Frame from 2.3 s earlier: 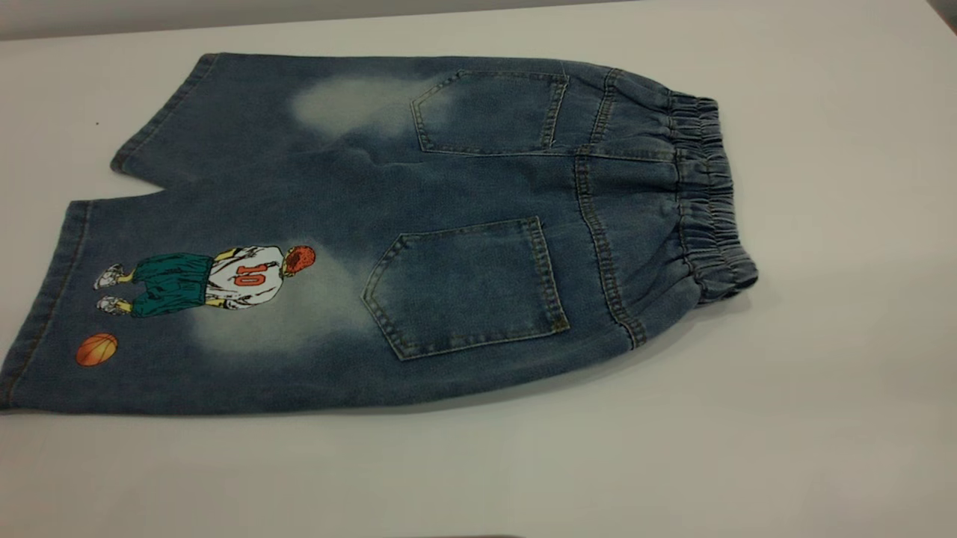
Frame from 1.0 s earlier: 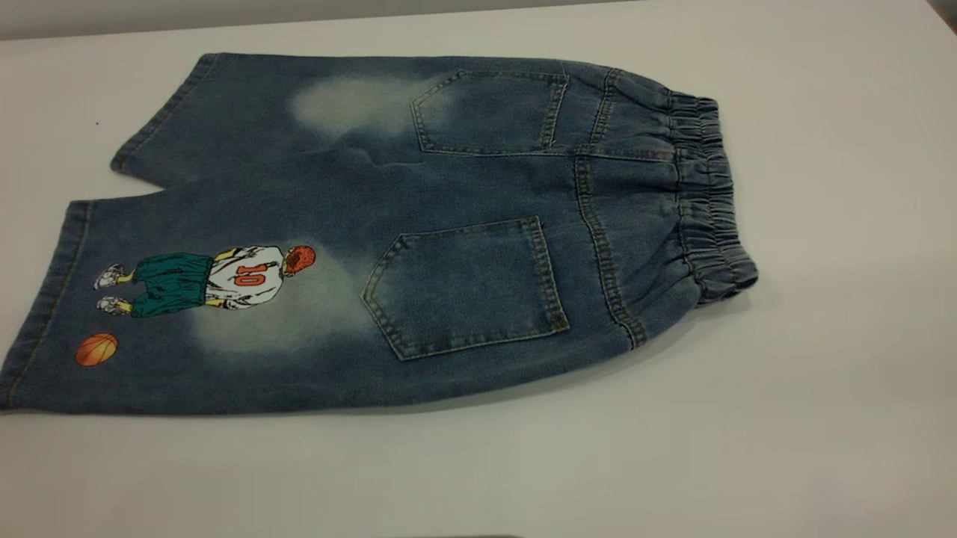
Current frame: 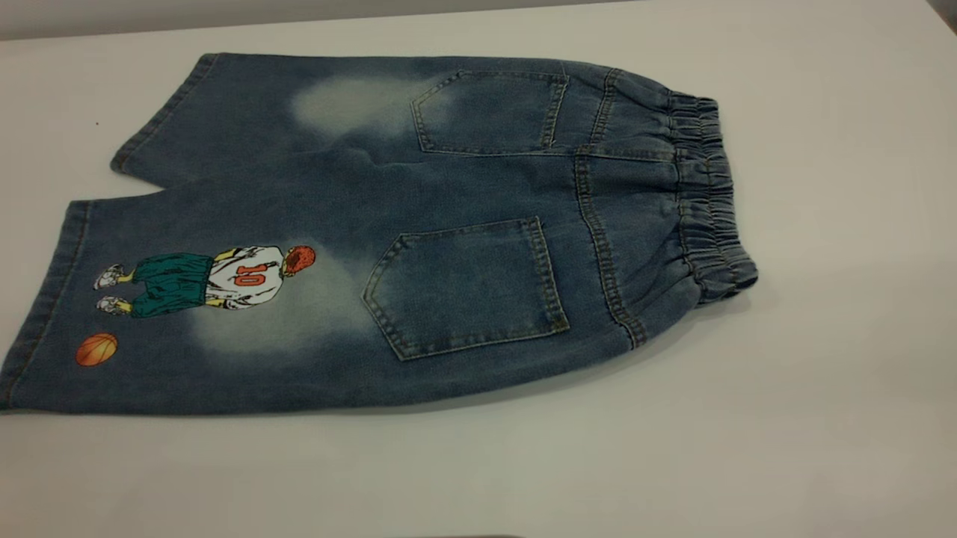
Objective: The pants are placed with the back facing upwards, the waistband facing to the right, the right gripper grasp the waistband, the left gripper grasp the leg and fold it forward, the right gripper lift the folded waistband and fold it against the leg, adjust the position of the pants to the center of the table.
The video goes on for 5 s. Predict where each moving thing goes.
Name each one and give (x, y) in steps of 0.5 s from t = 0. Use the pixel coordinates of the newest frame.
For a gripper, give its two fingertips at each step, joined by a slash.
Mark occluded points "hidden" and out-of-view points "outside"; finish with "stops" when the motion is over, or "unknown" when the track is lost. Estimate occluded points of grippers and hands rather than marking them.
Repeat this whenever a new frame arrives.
robot's left gripper: outside outside outside outside outside outside/(12, 130) outside/(13, 128) outside/(13, 128) outside/(13, 128) outside outside
robot's right gripper: outside outside outside (923, 186)/outside (726, 222)/(802, 260) (691, 204)/(749, 262) (678, 251)/(733, 309) (663, 256)/(714, 313) (653, 253)/(691, 303) (678, 280)/(681, 284) (670, 272)/(672, 276)

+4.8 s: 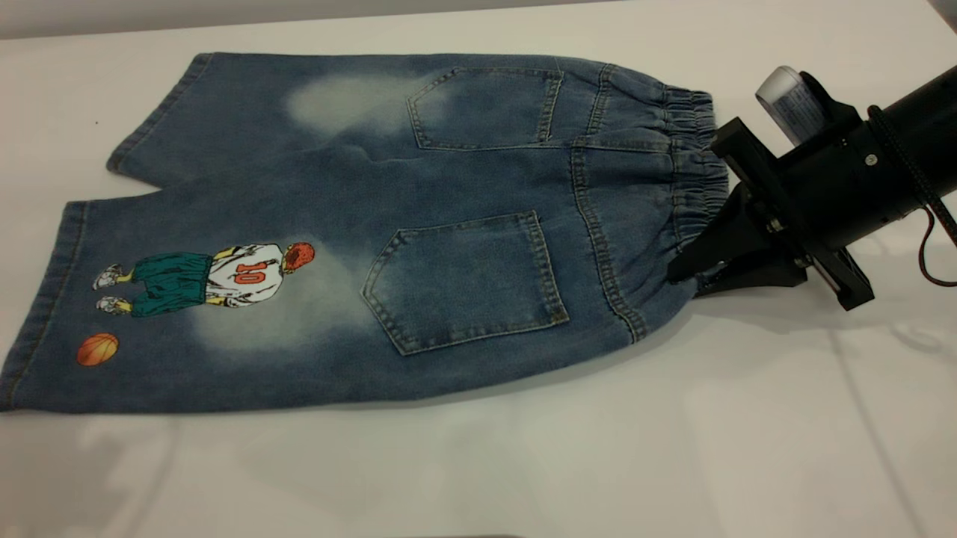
blue denim pants: (378, 233) (376, 233) (374, 232) (374, 232) (373, 229) (388, 201) (408, 209) (423, 211) (434, 209) (454, 209) (460, 211)
robot's left gripper: outside outside outside/(43, 402) (19, 378)/(68, 405) (46, 372)/(58, 379) outside outside outside (116, 34)/(120, 36) (195, 45)/(199, 47) (212, 74)/(232, 80)
robot's right gripper: (674, 279)/(678, 282) (663, 261)/(666, 265) (661, 257)/(664, 261) (660, 256)/(664, 261) (653, 251)/(657, 256) (680, 207)/(683, 211) (753, 281)/(757, 286) (731, 211)/(735, 218) (700, 218)/(702, 225) (696, 185)/(699, 192) (736, 165)/(747, 196)

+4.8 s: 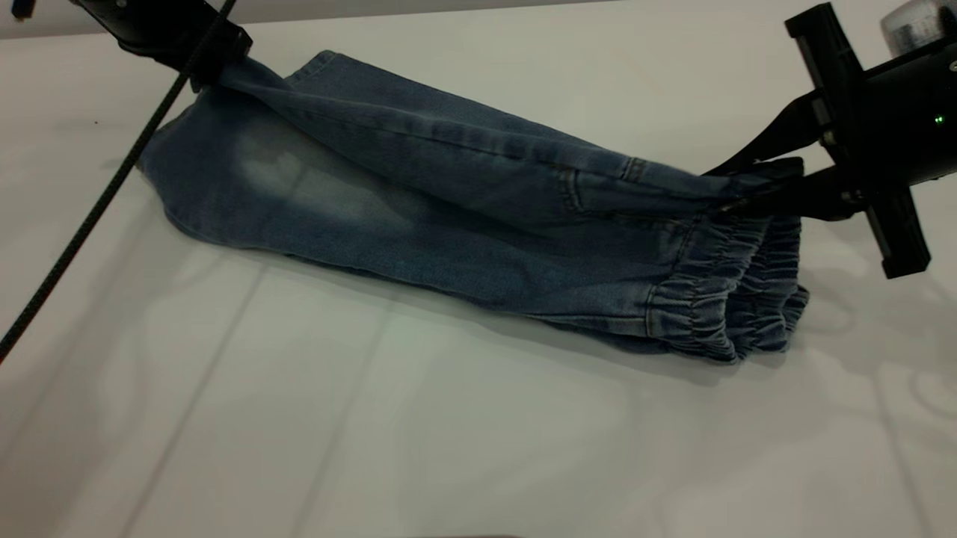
blue denim pants: (458, 211) (463, 212) (464, 212) (464, 212) (464, 213) (464, 211) (462, 206) (464, 194) (511, 192) (555, 183) (574, 179)
robot's left gripper: (211, 66)/(220, 70) (198, 80)/(246, 86) (184, 100)/(236, 111) (279, 105)/(327, 122) (295, 108)/(342, 125) (293, 110)/(341, 128) (331, 120)/(378, 140) (447, 185)/(491, 212) (546, 226)/(591, 257) (572, 234)/(623, 263) (538, 254)/(585, 284)
robot's right gripper: (712, 182)/(718, 199) (731, 130)/(748, 189) (710, 244)/(757, 324) (695, 252)/(741, 330) (672, 235)/(708, 314) (675, 264)/(710, 340) (706, 309)/(712, 321) (713, 280)/(716, 284) (719, 88)/(722, 92) (751, 18)/(754, 22) outside

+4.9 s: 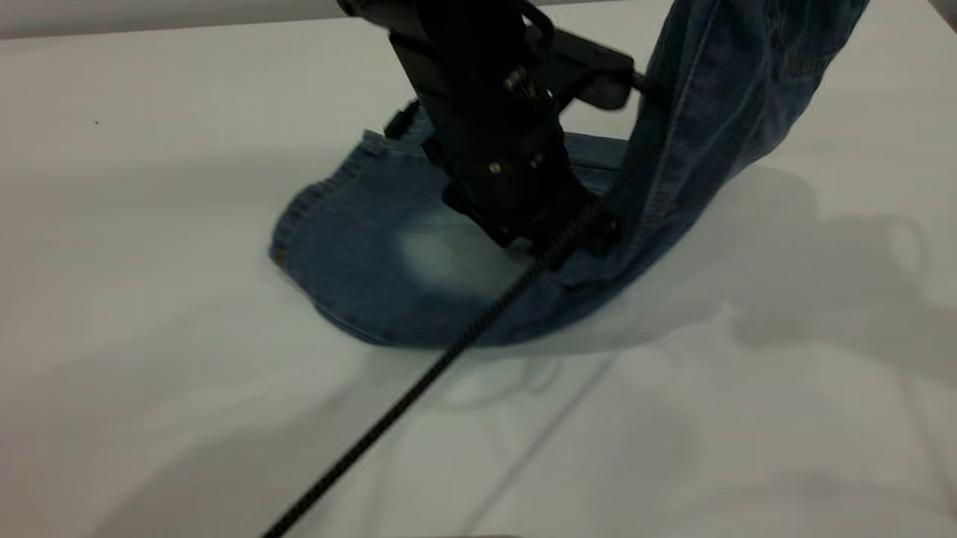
blue denim pants: (571, 176) (587, 191) (560, 219) (527, 242) (509, 249) (505, 251) (505, 252) (500, 257) (488, 264) (494, 269) (500, 275)
robot's left gripper: (528, 244)/(576, 273) (516, 209)/(562, 235) outside outside outside outside outside outside outside outside outside
robot's right gripper: outside outside outside (469, 107)/(474, 108) (340, 134)/(386, 141) (342, 128)/(414, 148) (403, 173)/(456, 206) (384, 249)/(440, 273) (396, 326)/(457, 321) (420, 328)/(480, 313) (433, 101)/(499, 77)

